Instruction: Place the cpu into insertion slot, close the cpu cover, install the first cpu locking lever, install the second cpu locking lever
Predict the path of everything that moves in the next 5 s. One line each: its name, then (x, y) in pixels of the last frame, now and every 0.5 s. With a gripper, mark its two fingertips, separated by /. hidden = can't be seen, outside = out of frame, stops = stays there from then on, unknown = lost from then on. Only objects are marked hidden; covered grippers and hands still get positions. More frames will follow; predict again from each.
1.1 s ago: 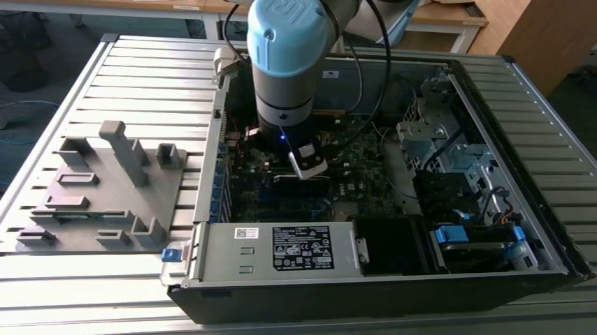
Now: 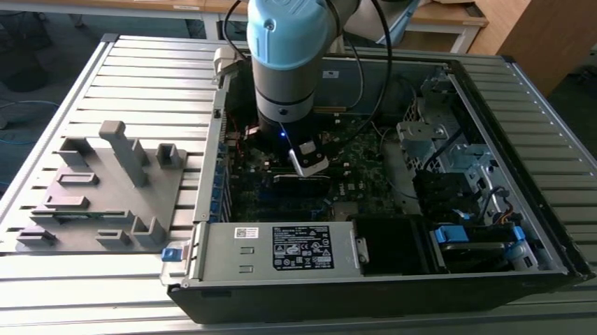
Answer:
gripper: (287, 161)/(286, 161) (287, 161)/(286, 161) (287, 159)/(286, 159) (287, 156)/(286, 156) (287, 156)/(287, 156) (291, 155)/(290, 154) (297, 153)/(296, 153) (300, 150)/(299, 150) (300, 145)/(299, 145) (302, 143)/(301, 143) (306, 143)/(305, 143)

